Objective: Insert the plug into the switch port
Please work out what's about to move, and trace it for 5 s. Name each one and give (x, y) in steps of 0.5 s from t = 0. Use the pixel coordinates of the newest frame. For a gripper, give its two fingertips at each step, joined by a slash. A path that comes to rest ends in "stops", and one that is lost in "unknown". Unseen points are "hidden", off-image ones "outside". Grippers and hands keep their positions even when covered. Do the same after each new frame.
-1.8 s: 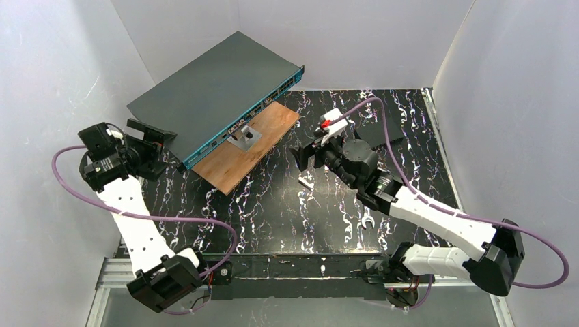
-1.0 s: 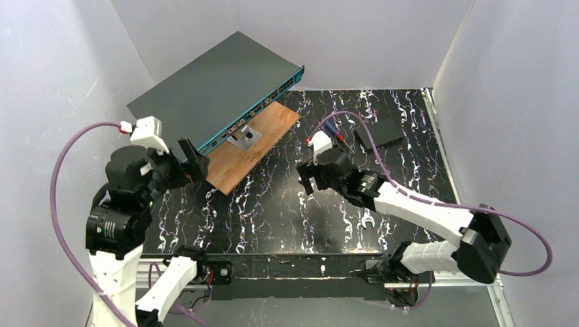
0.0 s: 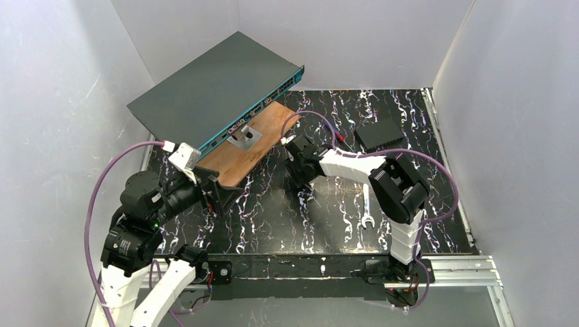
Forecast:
small silver plug: (306, 183) (306, 183) (306, 183) hidden hidden hidden (320, 158) (320, 159) (319, 160) hidden hidden
robot's left gripper: (219, 172)/(243, 187) (230, 171)/(251, 184) (244, 173)/(263, 179) (264, 174)/(285, 177) (282, 168)/(303, 171) (299, 169)/(317, 174) (308, 170)/(322, 175) (316, 171)/(323, 174) (315, 175)/(318, 176) (298, 187)/(301, 189) (285, 185)/(288, 187)
robot's right gripper: (297, 184)/(306, 179) (299, 181)/(304, 179) (297, 175)/(297, 175) (301, 155)/(301, 155) (314, 152)/(314, 152) (319, 154)/(319, 154) (322, 156)/(322, 156) (322, 156)/(322, 156) (320, 158)/(321, 158) (316, 162)/(322, 162) (309, 174)/(321, 165)

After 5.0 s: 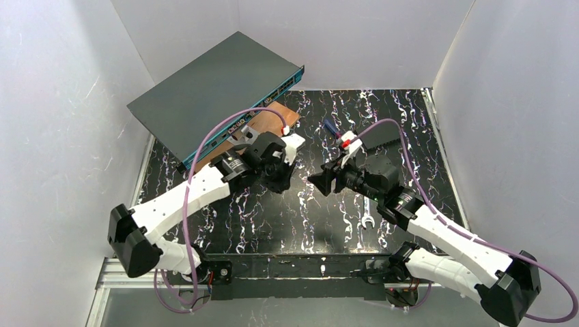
small silver plug: hidden (295, 186) (295, 196) (296, 199) (297, 199) (298, 193) (299, 179) (297, 167) (289, 158) (284, 152) (274, 144)
robot's left gripper: (285, 185)/(288, 186) (288, 194)/(290, 197) (289, 204)/(290, 207) (290, 206)/(291, 209) (292, 207)/(293, 210) (290, 204)/(292, 210) (272, 163)/(289, 190) (217, 125)/(249, 136) (154, 125)/(186, 114) (142, 146)/(152, 121) (163, 143)/(159, 120)
robot's right gripper: (308, 177)/(320, 166) (307, 200)/(313, 179) (304, 201)/(306, 180) (303, 203)/(303, 188) (301, 199)/(301, 193) (301, 198)/(301, 195) (304, 183)/(305, 179) (302, 168)/(304, 165) (294, 159)/(296, 156) (289, 154)/(291, 150) (281, 147)/(282, 143)

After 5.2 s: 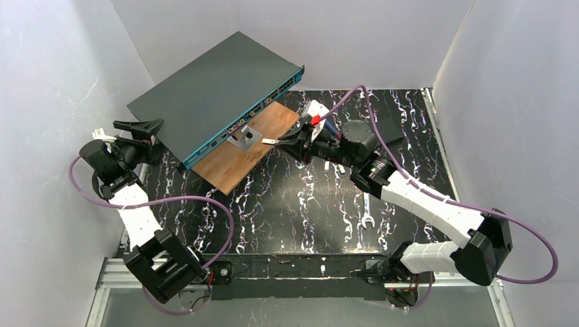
small silver plug: (271, 142) (261, 134) (252, 127) (250, 126) stops
robot's left gripper: (165, 141)/(160, 119) (176, 136)/(171, 119) stops
robot's right gripper: (275, 143)/(277, 140) (262, 139)/(264, 136) (254, 130)/(257, 127) (255, 127)/(258, 124) (253, 128)/(256, 125) (249, 126)/(253, 124) stops

